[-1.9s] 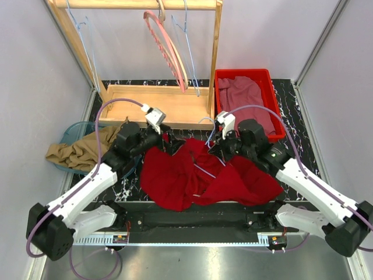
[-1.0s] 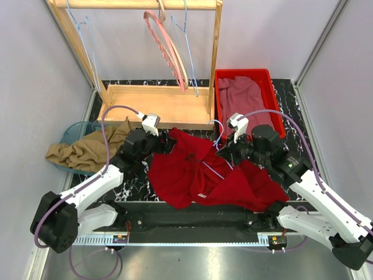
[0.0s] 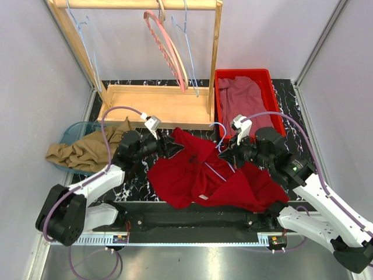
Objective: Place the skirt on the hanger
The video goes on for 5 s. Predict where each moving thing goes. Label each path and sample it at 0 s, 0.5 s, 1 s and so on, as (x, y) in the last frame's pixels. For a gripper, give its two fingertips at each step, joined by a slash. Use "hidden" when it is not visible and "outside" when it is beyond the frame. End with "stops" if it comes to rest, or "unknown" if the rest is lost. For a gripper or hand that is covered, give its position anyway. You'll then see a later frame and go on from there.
red skirt: (213, 173) (213, 172) (209, 170) (210, 168) (212, 166) (209, 174) (207, 178) (194, 177) (185, 173) (186, 174) (194, 175)
blue wire hanger: (219, 157) (217, 157) (215, 155) (217, 150) (214, 146) (203, 154) (198, 161) (188, 159) (181, 157) (182, 157) (193, 150)
robot's left gripper: (178, 141)/(184, 146) (180, 140)/(180, 140) (161, 131)/(161, 131) (147, 121)/(165, 120) (155, 109)/(171, 122) (185, 138)/(186, 161) (194, 150)/(195, 156) (186, 153)/(186, 153) (178, 154)/(178, 154) (178, 156)/(178, 156) (170, 128)/(182, 149)
robot's right gripper: (220, 154)/(220, 154) (219, 155)/(219, 155) (220, 155)/(220, 155) (220, 149)/(220, 149) (216, 144)/(216, 144) (203, 152)/(203, 152) (198, 157)/(198, 157) (208, 158)/(213, 144) (204, 152)/(210, 137) (201, 158)/(204, 148) (205, 158)/(205, 158)

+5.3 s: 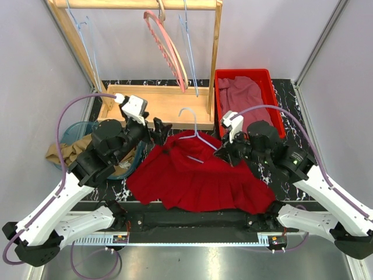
red skirt: (199, 176) (210, 162) (216, 125) (210, 124) (213, 131) (215, 132) (217, 132) (221, 110) (214, 98) (202, 91) (200, 85)
blue wire hanger: (198, 146) (216, 127) (213, 82) (204, 80) (207, 87) (214, 87) (220, 87) (222, 60) (208, 46) (200, 42) (199, 42)
blue wire hanger: (188, 48) (186, 48) (190, 47) (186, 47) (186, 47) (187, 47) (187, 47) (184, 48) (182, 48) (180, 48) (179, 48)
robot's left gripper: (150, 113)/(172, 124) (133, 109)/(158, 113) (126, 111)/(151, 112) (118, 112)/(143, 113) (121, 112)/(146, 114) (143, 95)/(168, 99) (159, 86)/(182, 91) (161, 86)/(184, 92) (152, 92)/(175, 99) (141, 96)/(165, 101) (136, 102)/(160, 104)
robot's right gripper: (215, 152)/(215, 152) (229, 136)/(229, 136) (221, 85)/(221, 85) (211, 74)/(211, 74) (220, 95)/(220, 95) (223, 101)/(223, 101) (230, 94)/(230, 94) (234, 68)/(234, 68) (214, 53)/(214, 53) (210, 52)/(211, 52) (226, 43)/(248, 41)

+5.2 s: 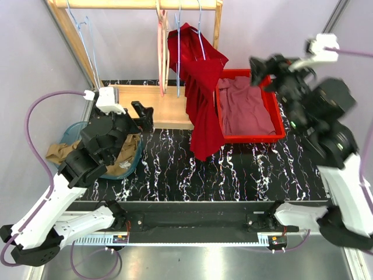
tan skirt with white lining: (93, 149) (93, 149) (93, 150) (97, 149) (115, 142) (132, 136) (138, 136) (140, 137) (163, 137) (193, 157) (198, 170)
robot's left gripper: (127, 110)/(151, 108) (114, 144)/(134, 134) (118, 141)/(134, 130) (127, 133)/(127, 133) (111, 98)/(112, 97) (114, 64)/(114, 64) (121, 74)/(121, 74) (123, 79)/(123, 79) (118, 83)/(118, 83) (141, 110)/(142, 110) (146, 142)/(156, 138)
robot's right gripper: (250, 57)/(272, 56) (232, 128)/(249, 126) (225, 135)/(241, 134) (223, 135)/(239, 134) (224, 133)/(239, 132) (217, 131)/(233, 124) (181, 150)/(191, 136) (168, 149)/(169, 149) (207, 117)/(207, 117) (217, 123)/(217, 123) (197, 162)/(197, 162)

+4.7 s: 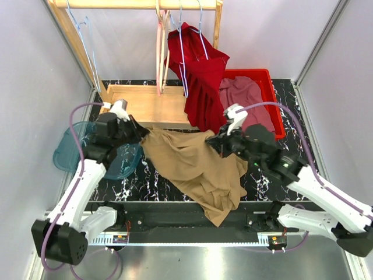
tan skirt with white lining: (200, 169) (195, 171) (193, 173) (195, 174) (194, 174) (194, 174) (197, 173) stops
robot's left gripper: (148, 131)/(149, 131) (144, 145)/(158, 139) (162, 147)/(178, 147) (185, 170)/(199, 176) (182, 179)/(197, 185) (182, 183)/(182, 183) (175, 171)/(175, 171) (167, 170)/(182, 172) (186, 179)/(200, 189) (177, 184)/(177, 184) (171, 185)/(171, 185)
robot's right gripper: (208, 139)/(208, 139) (191, 181)/(191, 181) (194, 174)/(206, 169) (217, 172)/(223, 172) (205, 166)/(215, 166) (205, 168)/(205, 168) (220, 181)/(220, 181) (218, 192)/(218, 192) (217, 191)/(217, 191) (215, 190)/(218, 191) (215, 163)/(232, 165)

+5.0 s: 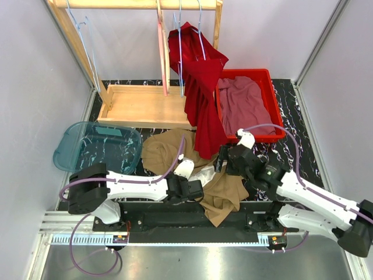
robot's left gripper: (171, 185)/(171, 185) (172, 185)/(172, 185) (170, 158)/(170, 158) (166, 150)/(166, 150) (170, 172)/(170, 172) (161, 164)/(175, 164) (152, 142)/(170, 142) (159, 88)/(175, 89) (185, 71)/(203, 70) (168, 57)/(187, 54) (148, 55)/(173, 52)
robot's right gripper: (215, 163)/(232, 165) (231, 167)/(234, 168) (230, 163)/(230, 163) (228, 171)/(228, 171) (226, 180)/(230, 181) (220, 161)/(233, 162) (210, 130)/(225, 128) (205, 140)/(219, 137) (205, 148)/(218, 146) (205, 150)/(219, 148) (203, 151)/(216, 150)

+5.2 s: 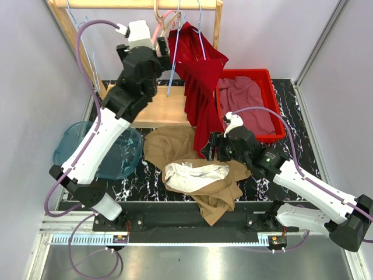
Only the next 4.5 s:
pink plastic hanger: (158, 45) (155, 44) (135, 45) (119, 47) (105, 47) (101, 47) (99, 49) stops
beige hanger: (163, 45) (160, 43) (140, 45) (123, 46) (109, 46) (106, 47) (105, 49) stops
blue wire hanger: (87, 47) (87, 47) (87, 47) (86, 47) (85, 47) (84, 48) (84, 50) (81, 52) stops
robot's left gripper: (136, 56)/(161, 51) (136, 62)/(150, 59) (140, 68)/(144, 67) (113, 73)/(117, 72) (92, 71)/(115, 62) (95, 67)/(119, 58) (141, 60)/(163, 55) (165, 55)/(185, 50) (178, 45)/(188, 43) (179, 45)/(180, 45)

